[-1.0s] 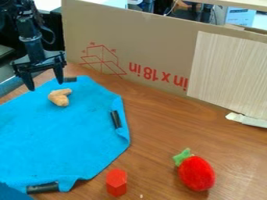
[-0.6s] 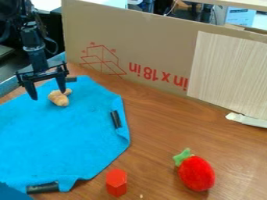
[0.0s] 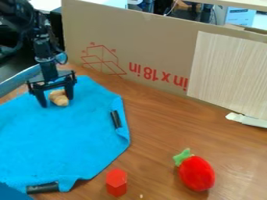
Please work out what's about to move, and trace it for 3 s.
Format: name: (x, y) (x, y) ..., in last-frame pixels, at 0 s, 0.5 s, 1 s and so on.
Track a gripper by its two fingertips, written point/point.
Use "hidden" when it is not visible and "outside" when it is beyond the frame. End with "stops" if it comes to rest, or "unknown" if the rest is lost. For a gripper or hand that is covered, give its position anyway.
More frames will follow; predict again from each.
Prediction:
tan toy chicken wing: (60, 97) (58, 97) (72, 99) (106, 100) (128, 108) (148, 118) (167, 127)
black robot gripper: (45, 107)/(71, 99) (50, 106)/(69, 102) (64, 108)/(82, 104) (97, 108)/(116, 106) (117, 116)/(138, 115) (134, 125)/(158, 125) (151, 135)/(179, 134)

